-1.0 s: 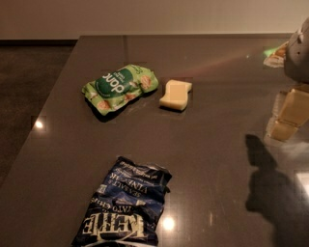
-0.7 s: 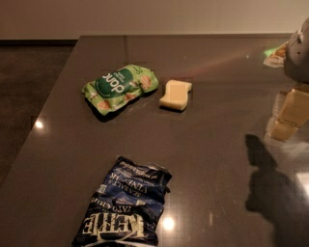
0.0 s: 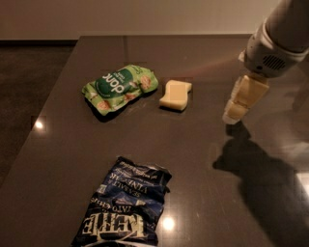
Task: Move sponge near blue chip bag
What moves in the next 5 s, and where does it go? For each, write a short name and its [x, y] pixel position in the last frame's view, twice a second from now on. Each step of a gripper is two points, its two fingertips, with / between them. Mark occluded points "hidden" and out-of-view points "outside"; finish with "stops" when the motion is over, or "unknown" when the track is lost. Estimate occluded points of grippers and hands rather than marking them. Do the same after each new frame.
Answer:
yellow sponge: [176, 95] [176, 95] [176, 95] [176, 95] [176, 95] [175, 95] [172, 96] [174, 98] [177, 100] [169, 118] [160, 136]
robot gripper: [228, 121]/[229, 104] [206, 114]/[210, 95] [187, 111]/[194, 89] [174, 114]/[184, 89] [166, 115]/[178, 91] [167, 113]/[177, 93] [171, 109]/[175, 98] [177, 114]/[180, 104] [182, 119]/[184, 110] [178, 137]/[180, 127] [174, 154]/[175, 144]

